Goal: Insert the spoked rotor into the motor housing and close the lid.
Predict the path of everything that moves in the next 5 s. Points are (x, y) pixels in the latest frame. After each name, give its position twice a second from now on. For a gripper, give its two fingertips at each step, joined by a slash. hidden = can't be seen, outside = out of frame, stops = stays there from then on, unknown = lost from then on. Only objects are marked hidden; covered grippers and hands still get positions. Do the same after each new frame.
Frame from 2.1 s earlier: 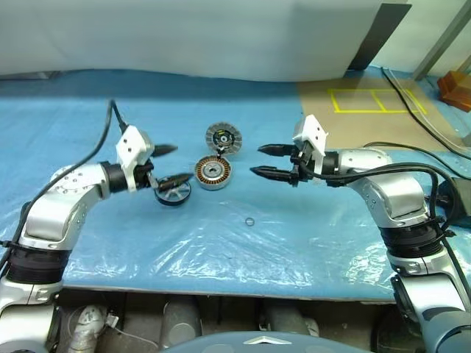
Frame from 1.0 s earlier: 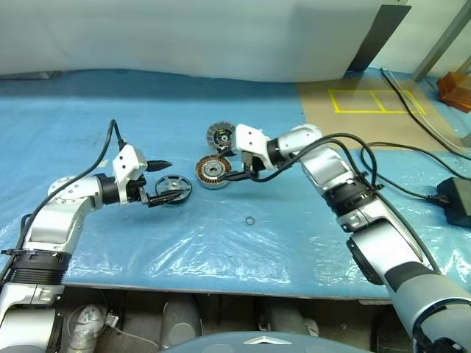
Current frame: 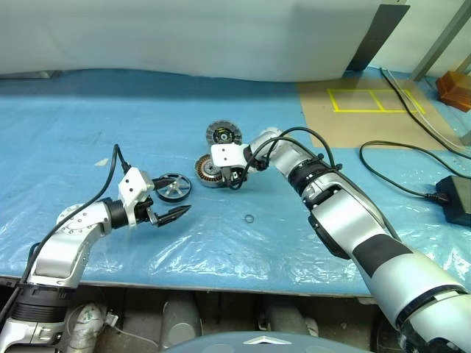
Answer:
motor housing with copper coils: (213, 171) (210, 172) (210, 181) (215, 214) (213, 219) (215, 222) stops
round lid with circuit board: (224, 136) (220, 136) (216, 144) (216, 174) (216, 179) (219, 182) stops
left gripper: (177, 180)/(192, 205) (180, 182)/(196, 206) (179, 179)/(195, 203) (171, 173)/(189, 197) (176, 178)/(193, 202) (180, 181)/(197, 205) (188, 189)/(205, 215) (197, 202)/(212, 234) (200, 196)/(216, 226) stops
right gripper: (211, 165)/(216, 185) (210, 169)/(214, 184) (211, 180)/(216, 193) (217, 215)/(224, 230) (217, 218)/(223, 235) (232, 213)/(242, 236) (252, 208)/(259, 237) (257, 215)/(249, 240) (258, 214)/(247, 235) (252, 212)/(242, 231) (251, 213)/(247, 222)

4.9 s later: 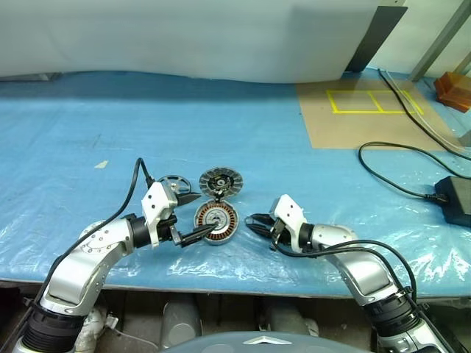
small metal ring: (249, 221) (253, 207) (232, 201) (222, 213) (220, 214) (219, 215) (217, 216) (216, 218) (216, 218) (216, 218) hidden
left gripper: (202, 195)/(219, 224) (202, 194)/(218, 224) (194, 207)/(206, 243) (194, 216)/(206, 252) (194, 215)/(207, 250) (195, 213)/(209, 247) stops
right gripper: (250, 216)/(246, 224) (254, 202)/(250, 210) (233, 197)/(231, 208) (222, 206)/(221, 217) (220, 207)/(220, 219) (219, 209)/(219, 220) (217, 210)/(217, 221) (215, 210)/(216, 226) (227, 197)/(227, 215) (217, 213)/(216, 216) (209, 216)/(209, 220)

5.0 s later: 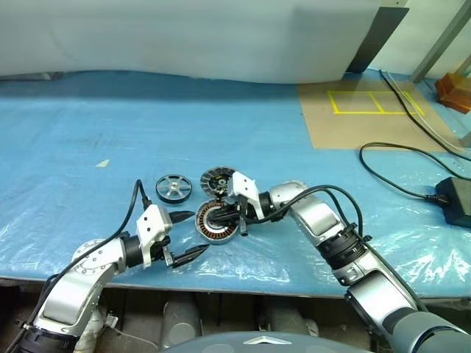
right gripper: (209, 216)/(209, 220) (214, 215)/(214, 218) (216, 213)/(216, 216) (209, 211)/(209, 214) (205, 211)/(205, 215) (205, 212)/(205, 216) (205, 213)/(205, 216) (205, 213)/(205, 216) (205, 212)/(205, 215) (206, 210)/(206, 213) (206, 205)/(206, 208)

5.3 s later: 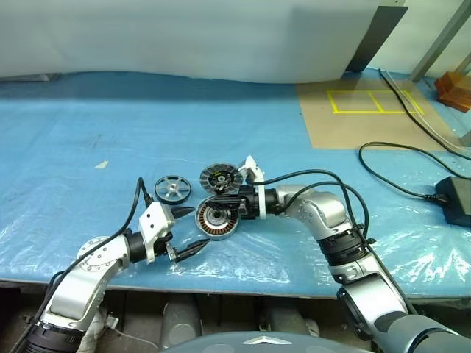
right gripper: (205, 201)/(205, 204) (208, 211)/(208, 214) (207, 212)/(207, 215) (208, 208)/(208, 211) (215, 205)/(215, 207) (216, 199)/(216, 202) (213, 201)/(213, 204) (213, 207)/(213, 211) (211, 207)/(212, 211) (208, 205)/(209, 208) (210, 213)/(210, 216)

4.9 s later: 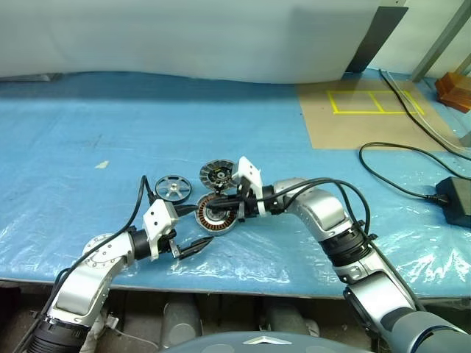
right gripper: (206, 204)/(206, 207) (205, 202)/(205, 204) (203, 200)/(203, 203) (207, 204)/(208, 207) (210, 208)/(211, 211) (210, 213)/(210, 216) (214, 213)/(214, 216) (217, 213)/(217, 216) (212, 209)/(212, 212) (204, 203)/(204, 206) (203, 204)/(203, 206)

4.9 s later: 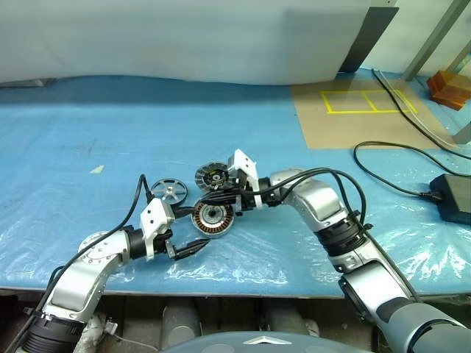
right gripper: (200, 199)/(200, 201) (204, 206)/(204, 209) (202, 202)/(202, 205) (207, 210)/(207, 213) (207, 203)/(207, 206) (203, 199)/(203, 202) (205, 201)/(205, 204) (202, 213)/(203, 216) (203, 201)/(203, 204) (207, 210)/(207, 213) (202, 215)/(202, 218)

